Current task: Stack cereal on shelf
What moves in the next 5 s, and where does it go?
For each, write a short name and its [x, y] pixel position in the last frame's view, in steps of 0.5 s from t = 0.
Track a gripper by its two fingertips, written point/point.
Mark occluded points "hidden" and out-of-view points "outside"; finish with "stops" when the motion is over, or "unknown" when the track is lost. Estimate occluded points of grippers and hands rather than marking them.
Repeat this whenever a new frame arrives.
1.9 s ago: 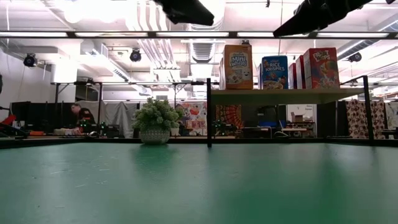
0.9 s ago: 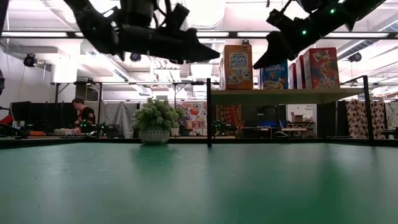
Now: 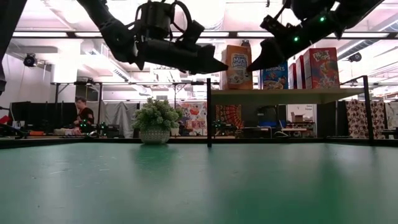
robot's left gripper: [227, 66]/[227, 66] [225, 68]/[225, 68] [224, 66]/[224, 66] [220, 63]/[220, 63] [218, 61]/[218, 61] stops
robot's right gripper: [249, 69]/[249, 69] [246, 77]/[246, 77] [238, 71]/[238, 71] [234, 68]/[234, 68] [242, 51]/[242, 51] [248, 46]/[248, 46] [256, 50]/[256, 50] [250, 58]/[250, 58] [252, 63]/[252, 63] [255, 61]/[255, 61] [249, 56]/[249, 56]

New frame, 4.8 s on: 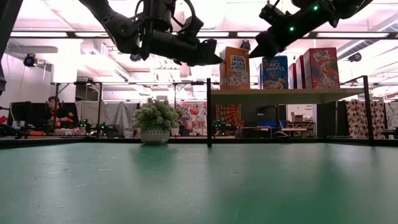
robot's left gripper: [221, 60]/[221, 60] [220, 60]/[220, 60] [219, 61]/[219, 61] [219, 61]/[219, 61] [219, 67]/[219, 67] [220, 67]/[220, 67] [220, 67]/[220, 67] [220, 67]/[220, 67] [217, 53]/[217, 53] [210, 51]/[210, 51] [212, 57]/[212, 57]
robot's right gripper: [251, 57]/[251, 57] [250, 59]/[250, 59] [250, 53]/[250, 53] [254, 56]/[254, 56] [254, 57]/[254, 57] [243, 65]/[243, 65] [245, 64]/[245, 64] [244, 55]/[244, 55] [248, 27]/[248, 27] [242, 34]/[242, 34] [246, 50]/[246, 50]

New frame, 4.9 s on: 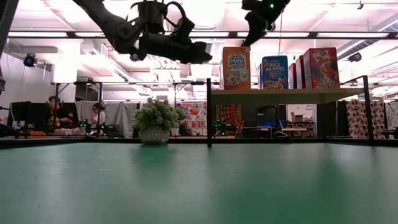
robot's left gripper: [211, 57]/[211, 57] [213, 57]/[213, 57] [215, 58]/[215, 58] [214, 58]/[214, 58] [216, 62]/[216, 62] [218, 60]/[218, 60] [222, 64]/[222, 64] [222, 64]/[222, 64] [224, 63]/[224, 63] [222, 65]/[222, 65] [221, 65]/[221, 65]
robot's right gripper: [246, 47]/[246, 47] [245, 60]/[245, 60] [245, 61]/[245, 61] [247, 64]/[247, 64] [247, 64]/[247, 64] [247, 64]/[247, 64] [247, 64]/[247, 64] [246, 63]/[246, 63] [246, 63]/[246, 63] [246, 63]/[246, 63] [246, 58]/[246, 58]

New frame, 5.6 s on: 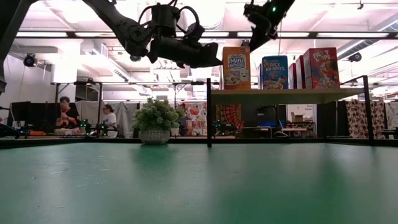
robot's left gripper: [221, 62]/[221, 62] [221, 63]/[221, 63] [222, 63]/[222, 63] [219, 60]/[219, 60] [220, 60]/[220, 60] [220, 60]/[220, 60] [220, 60]/[220, 60] [220, 61]/[220, 61] [216, 51]/[216, 51] [196, 30]/[196, 30] [190, 17]/[190, 17]
robot's right gripper: [249, 54]/[249, 54] [249, 57]/[249, 57] [247, 61]/[247, 61] [251, 57]/[251, 57] [240, 49]/[240, 49] [239, 54]/[239, 54] [240, 55]/[240, 55] [244, 45]/[244, 45] [252, 17]/[252, 17] [332, 10]/[332, 10] outside

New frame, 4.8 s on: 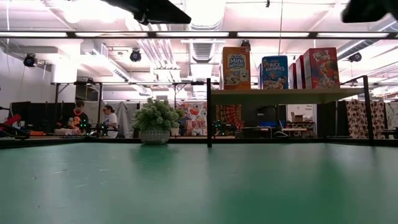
blue Rice Krispies cereal box: hidden hidden hidden hidden hidden hidden hidden [396, 57] [363, 60] [322, 62] [282, 65]
robot's right gripper: outside outside outside outside outside outside outside outside [322, 8]/[311, 21] [278, 30]/[274, 33] [274, 52]/[271, 53]

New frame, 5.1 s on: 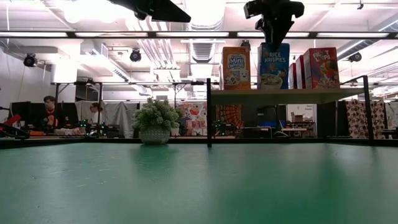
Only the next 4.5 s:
robot's right gripper: [275, 52]/[270, 53] [275, 52]/[271, 53] [275, 52]/[271, 54] [272, 48]/[268, 49] [260, 39]/[259, 40] [259, 54]/[259, 54] [261, 52]/[261, 52] [264, 52]/[264, 52] [265, 52]/[265, 52] [265, 46]/[265, 46]

